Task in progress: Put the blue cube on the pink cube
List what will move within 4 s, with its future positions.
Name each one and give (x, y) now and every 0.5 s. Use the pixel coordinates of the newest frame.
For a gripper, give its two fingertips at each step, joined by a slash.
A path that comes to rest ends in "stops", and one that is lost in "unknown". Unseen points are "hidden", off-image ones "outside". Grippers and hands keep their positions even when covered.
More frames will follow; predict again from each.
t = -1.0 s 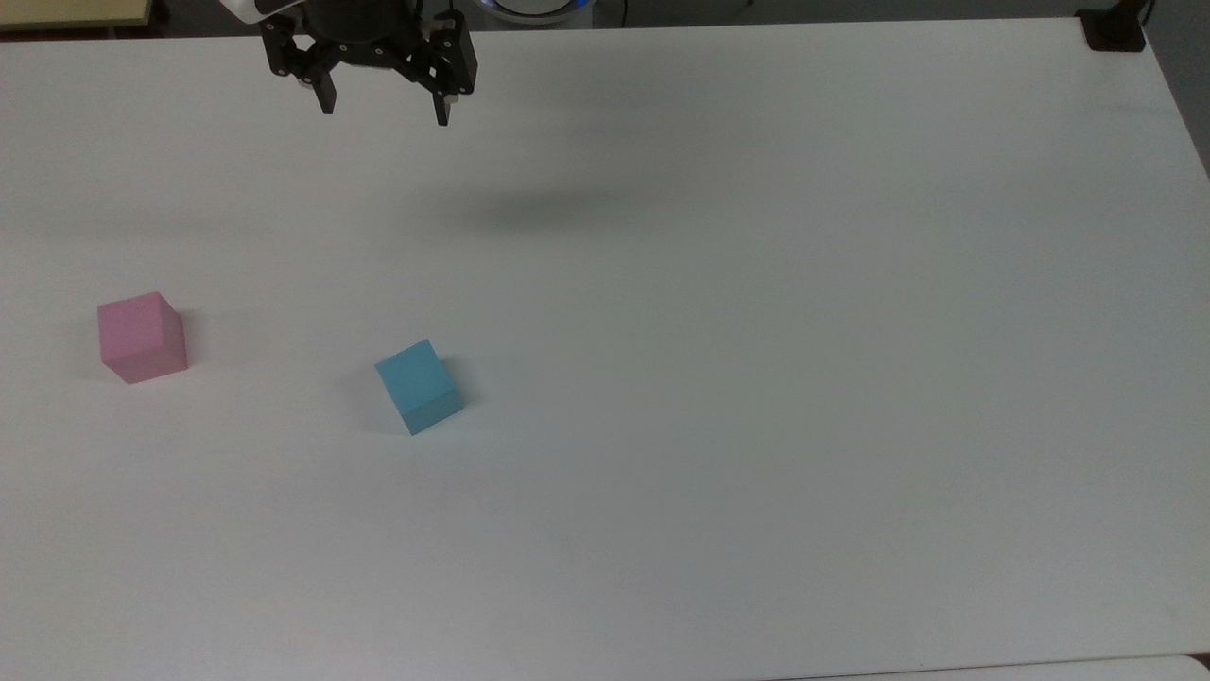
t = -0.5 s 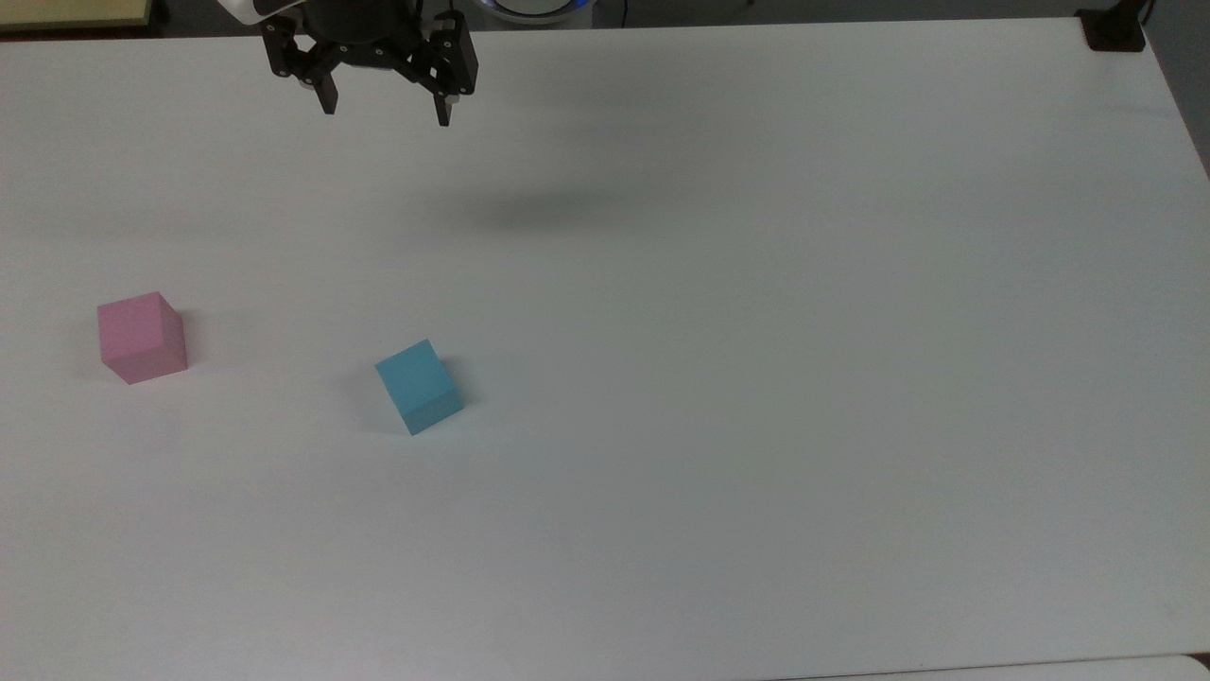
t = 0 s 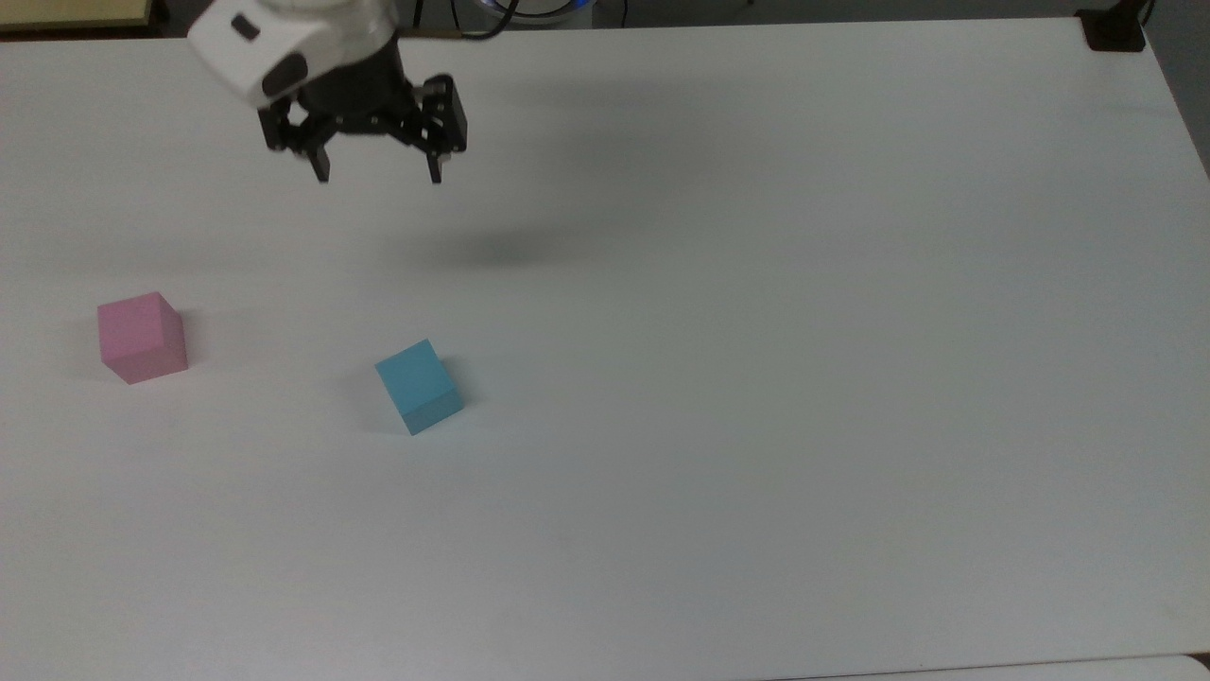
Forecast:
blue cube: (420, 388) (420, 388) (420, 388) (390, 389) (213, 322) (129, 310) (113, 316) stops
black two-finger gripper: (323, 182)/(437, 183) (336, 301)/(438, 289) (362, 375)/(455, 361) (354, 394)/(423, 387) (174, 319)/(243, 326) (88, 303)/(156, 316) (52, 307)/(142, 316) (112, 261)/(228, 268) (233, 200)/(352, 212)

